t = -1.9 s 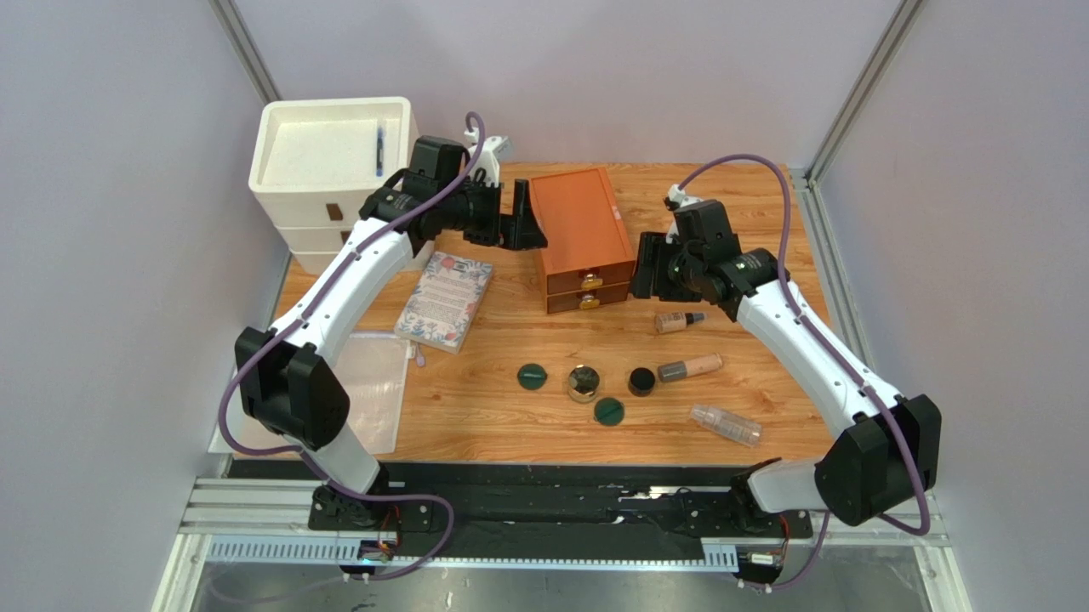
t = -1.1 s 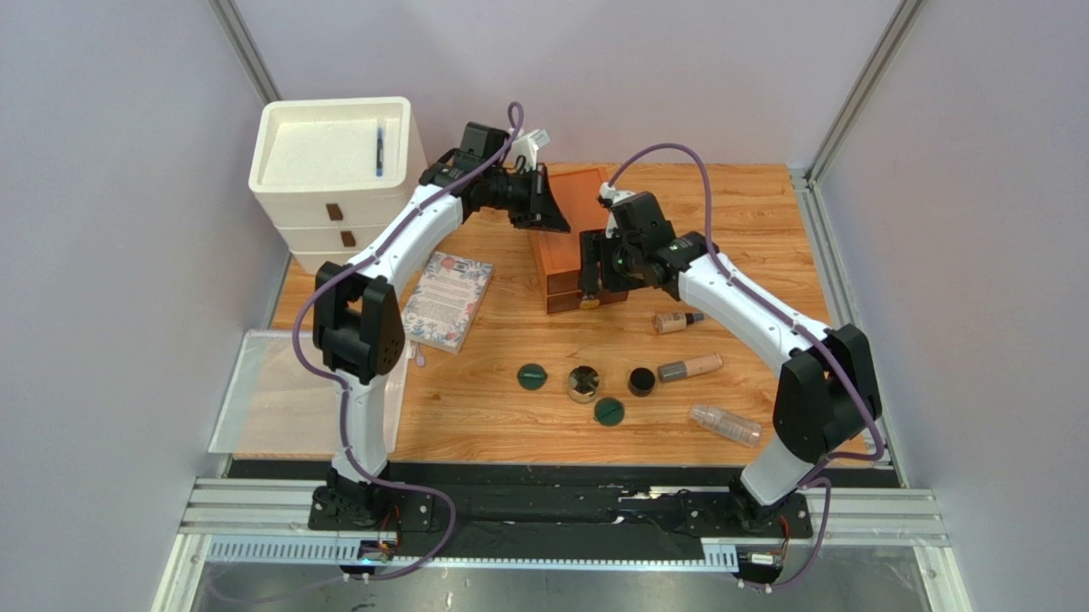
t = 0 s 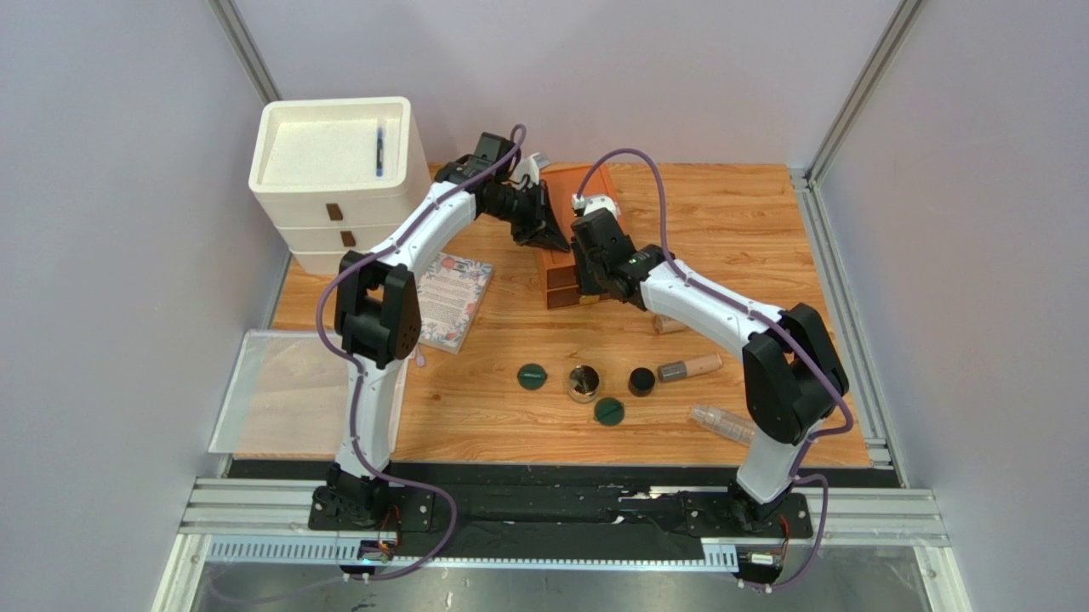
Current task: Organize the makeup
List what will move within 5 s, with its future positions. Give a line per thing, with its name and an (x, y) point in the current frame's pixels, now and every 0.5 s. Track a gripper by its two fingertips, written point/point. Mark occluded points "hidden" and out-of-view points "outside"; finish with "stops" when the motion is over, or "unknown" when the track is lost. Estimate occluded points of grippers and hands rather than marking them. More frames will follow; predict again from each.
clear drawer with gold knob: (582, 236) (590, 256) (599, 283) stops
small foundation bottle with black cap: (679, 321) hidden hidden hidden (679, 321) (679, 321) (679, 321) (680, 318) (685, 308) stops
robot's left gripper: (570, 249)/(570, 249) (568, 246)/(568, 246) (567, 246)/(567, 246) (567, 247)/(567, 247) (563, 252)/(563, 252) (560, 254)/(560, 254) (556, 255)/(556, 255) (557, 251)/(557, 251) (570, 220)/(570, 220) (586, 207)/(586, 207) (586, 211)/(586, 211)
robot's right gripper: (589, 279)/(600, 276) (594, 294)/(608, 291) (615, 333)/(629, 329) (621, 343)/(660, 332) (687, 310)/(727, 325) (659, 281)/(686, 313) (655, 308)/(672, 339) (660, 326)/(665, 338) (662, 309)/(676, 327) (669, 313)/(687, 328) (669, 313)/(692, 329)

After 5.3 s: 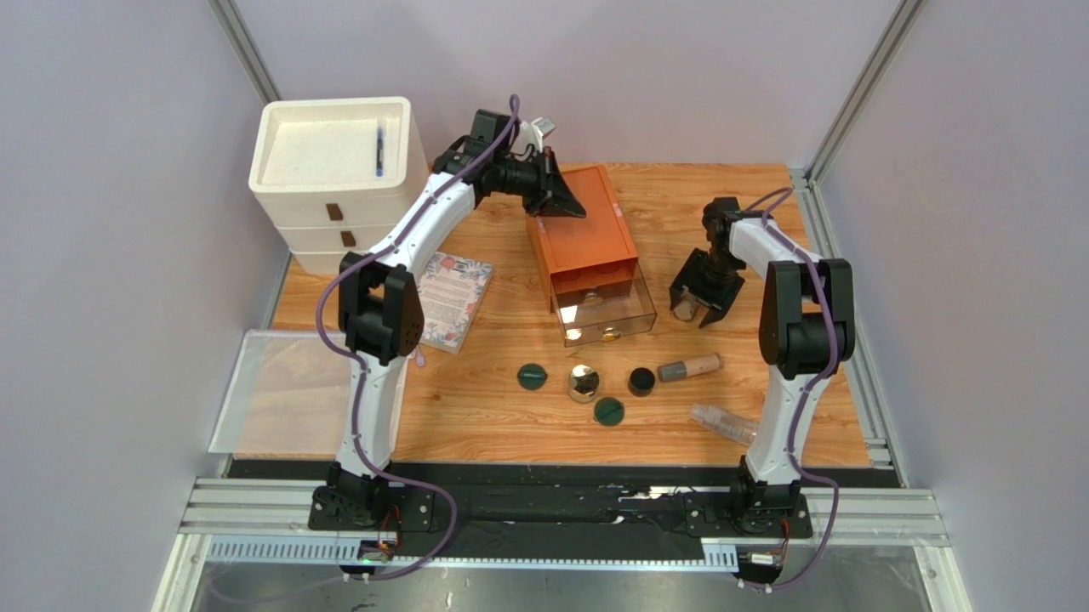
small foundation bottle with black cap: (691, 301) (691, 299) (698, 269) (635, 258) (603, 299) (586, 307) (569, 308) stops
peach tube with grey cap: (689, 367) (689, 367) (689, 367) (689, 367) (689, 367) (689, 367) (689, 367) (690, 367) (701, 348) (723, 290) (682, 247)
robot's left gripper: (586, 214)/(586, 214) (584, 218)/(584, 218) (575, 233)/(575, 233) (568, 245)/(568, 245) stops
robot's right gripper: (676, 309)/(702, 324) (685, 305)/(696, 311) (706, 256)/(720, 262) (613, 260)/(628, 261) (598, 305)/(612, 305) (588, 287)/(616, 288) (703, 294)/(727, 317) (693, 362)/(709, 387) (692, 361)/(696, 367) (734, 269)/(741, 278) (680, 227)/(691, 234)

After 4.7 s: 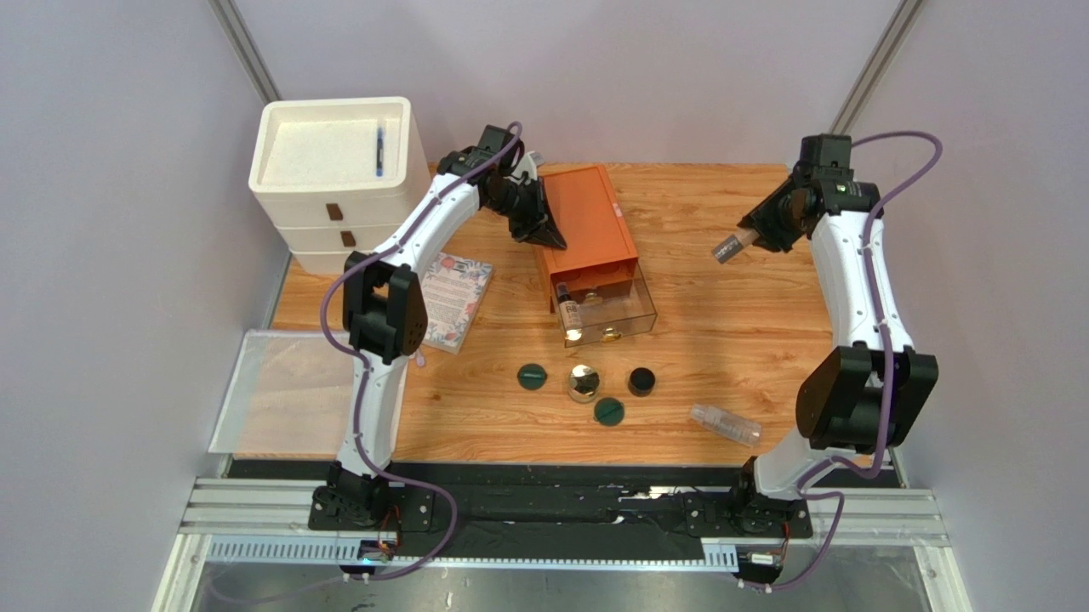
peach tube with grey cap: (740, 240) (655, 251) (613, 281) (607, 301) stops
clear plastic bottle: (727, 425) (727, 425) (727, 425) (727, 425) (727, 425) (727, 425) (727, 425) (728, 421) (733, 416) (754, 319) (681, 275)
robot's right gripper: (745, 230)/(753, 239) (651, 237)/(662, 243) (610, 270)/(621, 275) (590, 289)/(620, 302) (598, 278)/(634, 294) (688, 316)/(719, 361) (702, 393)/(717, 445) (712, 407)/(716, 448) (716, 419)/(718, 432) (746, 308)/(751, 325) (653, 247)/(665, 261)

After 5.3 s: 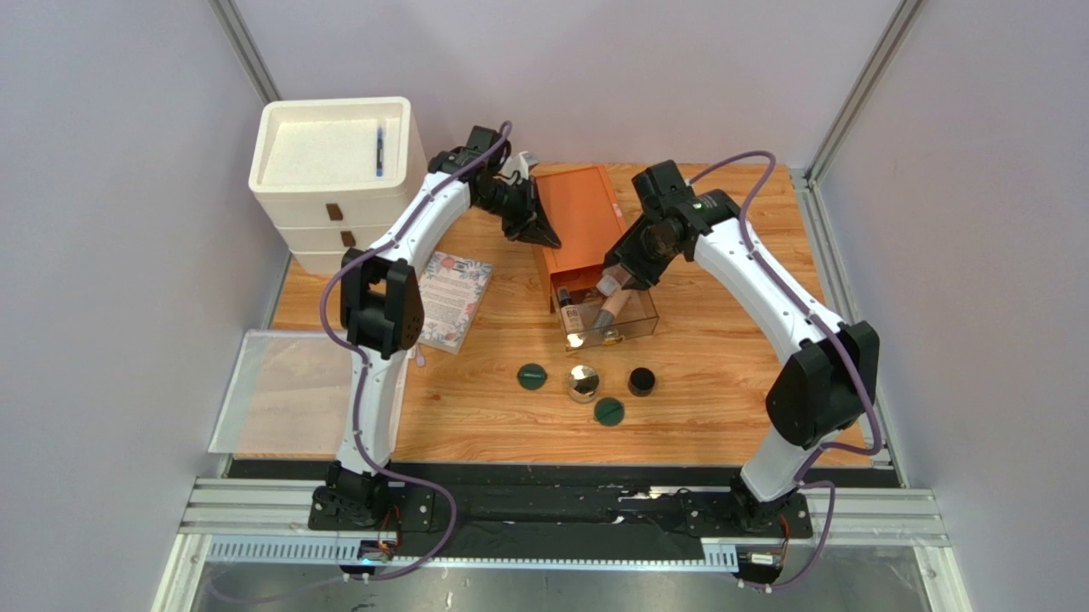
clear drawer with gold knob: (601, 292) (601, 292) (601, 292) (601, 292) (595, 279) (586, 256) (578, 235) stops
small foundation bottle with black cap: (570, 311) (570, 311) (570, 311) (570, 311) (566, 300) (560, 282) (556, 262) stops
peach tube with grey cap: (613, 306) (614, 307) (616, 309) (616, 309) (610, 297) (600, 277) hidden hidden hidden hidden hidden
clear plastic bottle: (624, 267) (599, 291) (598, 295) (602, 296) (597, 285) (589, 268) hidden hidden hidden hidden hidden
robot's left gripper: (559, 244)/(559, 244) (557, 242)/(557, 242) (554, 239)/(554, 239) (555, 236)/(555, 236) (551, 233)/(551, 233) (550, 233)/(550, 233) (549, 232)/(549, 232) (548, 225)/(548, 225) (564, 224)/(564, 224) (574, 234)/(574, 234) (574, 237)/(574, 237)
robot's right gripper: (610, 270)/(623, 282) (577, 294)/(595, 311) (579, 267)/(593, 281) (619, 304)/(619, 304) (648, 345)/(648, 345) (620, 305)/(621, 305) (608, 272)/(609, 272) (618, 270)/(619, 270) (613, 310)/(623, 316) (593, 307)/(611, 335) (586, 295)/(598, 325)

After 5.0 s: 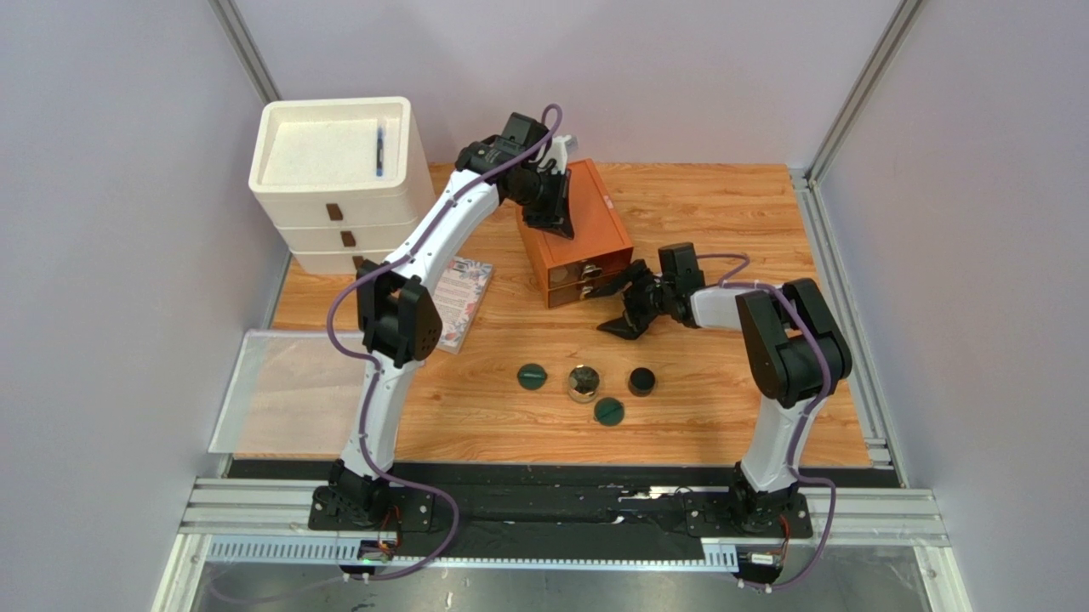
orange drawer box: (575, 231) (573, 231) (573, 231) (573, 232) (567, 240) (558, 253) (556, 253) (556, 253) (565, 248) (576, 242) (578, 241)
clear drawer with gold knob: (575, 229) (573, 229) (573, 229) (573, 230) (567, 238) (558, 250) (558, 250) (558, 250) (566, 245) (576, 238) (578, 238)
clear drawer with gold knob: (575, 250) (573, 250) (574, 251) (579, 264) (584, 286) (585, 303) stops
small foundation bottle with black cap: (555, 257) (553, 257) (553, 257) (553, 258) (552, 270) (551, 287) (551, 287) (551, 287) (551, 279) (550, 267) (550, 267)
robot's left gripper: (574, 237)/(574, 237) (574, 237)/(574, 237) (574, 237)/(574, 237) (574, 236)/(574, 236) (572, 238)/(572, 238) (571, 238)/(571, 238) (559, 214)/(559, 214) (499, 242)/(499, 242) (520, 259)/(520, 259) (531, 242)/(531, 242) (520, 209)/(520, 209)
robot's right gripper: (585, 294)/(597, 324) (587, 286)/(593, 318) (586, 287)/(591, 312) (590, 305)/(590, 306) (605, 338)/(605, 338) (612, 338)/(618, 346) (648, 299)/(649, 299) (655, 250)/(656, 251) (621, 265)/(622, 265) (623, 265)/(623, 265) (647, 264)/(661, 270)

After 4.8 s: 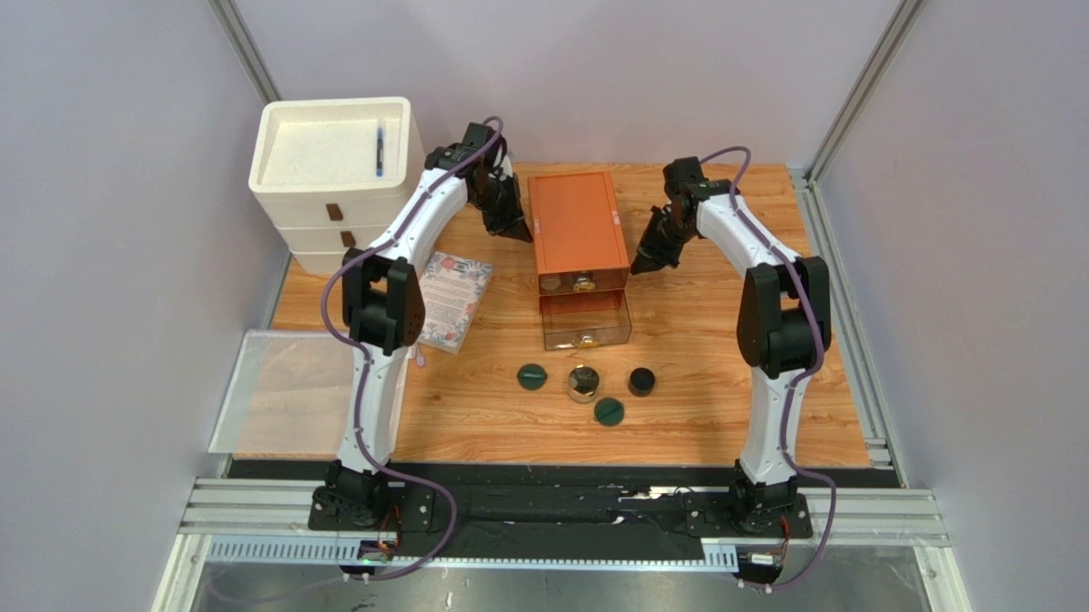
small black jar: (642, 381) (642, 381) (642, 381) (644, 381) (646, 379) (628, 320) (608, 302) (609, 318) hidden hidden hidden
robot's left gripper: (532, 239)/(532, 239) (530, 185)/(530, 185) (571, 228)/(571, 228) (572, 236)/(572, 236) stops
robot's right gripper: (635, 271)/(635, 271) (637, 299)/(666, 304) (625, 377)/(656, 373) (636, 395)/(663, 391) (639, 390)/(659, 388) (630, 340)/(650, 338) (599, 310)/(618, 309) (595, 309)/(626, 308) (573, 334)/(611, 320) (580, 402)/(615, 380) (573, 389)/(593, 377)

